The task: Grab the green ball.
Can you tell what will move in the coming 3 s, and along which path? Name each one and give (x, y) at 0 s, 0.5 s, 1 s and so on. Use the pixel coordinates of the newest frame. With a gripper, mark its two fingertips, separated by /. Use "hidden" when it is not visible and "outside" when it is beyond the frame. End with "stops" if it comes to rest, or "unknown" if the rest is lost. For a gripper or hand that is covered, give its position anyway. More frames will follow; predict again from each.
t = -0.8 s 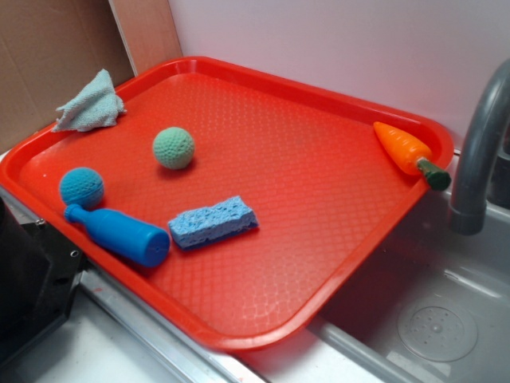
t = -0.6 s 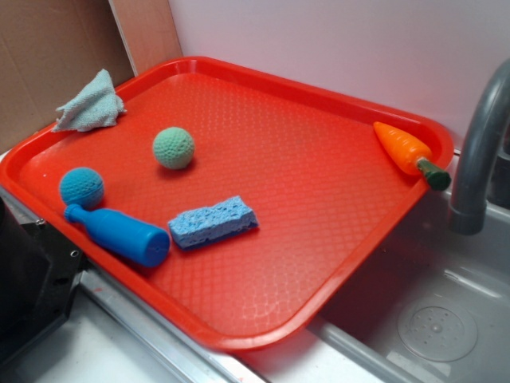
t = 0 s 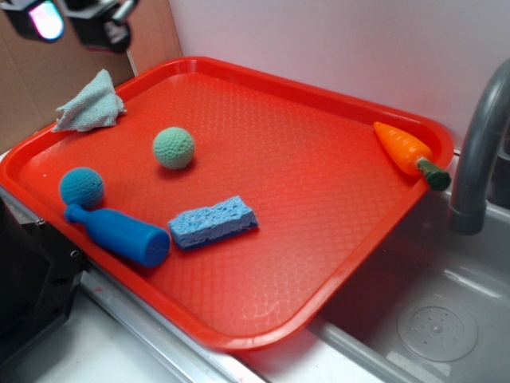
green ball: (174, 148) (174, 148) (178, 151) (181, 154) (144, 120) (93, 48) (97, 13)
robot's right gripper: (57, 35)/(111, 40) (100, 68)/(166, 64) (126, 104)/(188, 101) (141, 158)/(196, 157) (135, 140)/(170, 142) (85, 53)/(110, 59) (88, 6)/(107, 11)

